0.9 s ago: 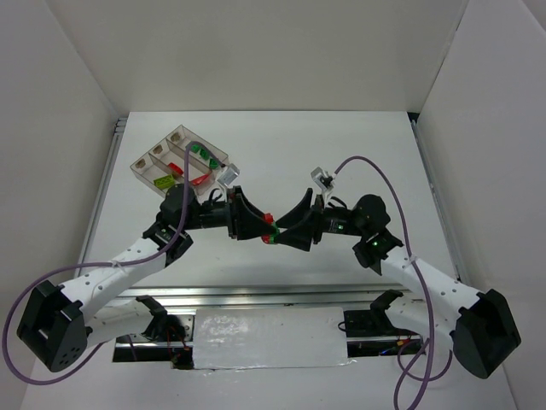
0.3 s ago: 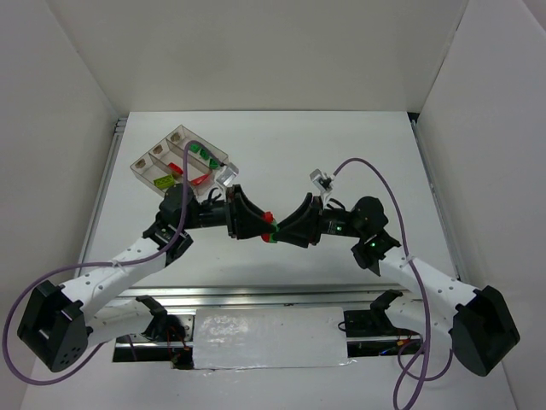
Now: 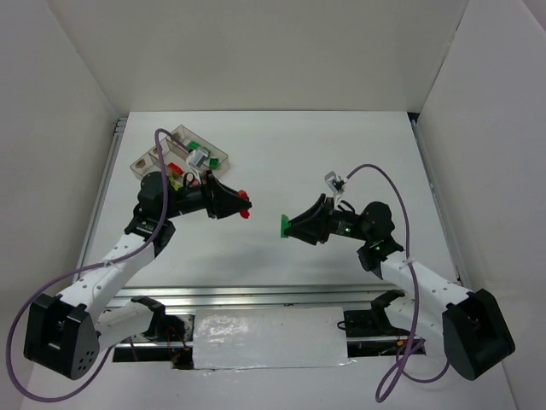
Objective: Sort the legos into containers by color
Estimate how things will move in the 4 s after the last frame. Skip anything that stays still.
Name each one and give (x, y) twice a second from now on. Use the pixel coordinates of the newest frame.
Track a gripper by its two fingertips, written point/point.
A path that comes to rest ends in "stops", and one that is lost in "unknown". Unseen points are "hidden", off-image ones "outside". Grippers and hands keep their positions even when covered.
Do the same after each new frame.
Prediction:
red lego piece: (244, 204) (200, 178) (185, 173) stops
green lego piece: (285, 226) (290, 219) (287, 218) (241, 176) (209, 158) (194, 155) stops
robot's left gripper: (249, 199)/(251, 203) (190, 168)/(198, 162) (175, 171)/(193, 155) (167, 153)/(187, 135) (139, 194)/(168, 183) (139, 208)/(168, 197) (134, 211)/(164, 200) (121, 210)/(153, 198) (121, 217)/(153, 206)
robot's right gripper: (284, 229)/(285, 223) (289, 220)/(293, 215) (287, 223)/(292, 219) (243, 179)/(250, 178) (199, 156)/(207, 156) (192, 157)/(215, 157) (276, 164)/(307, 161) (382, 205)/(413, 208) (395, 211)/(426, 217)

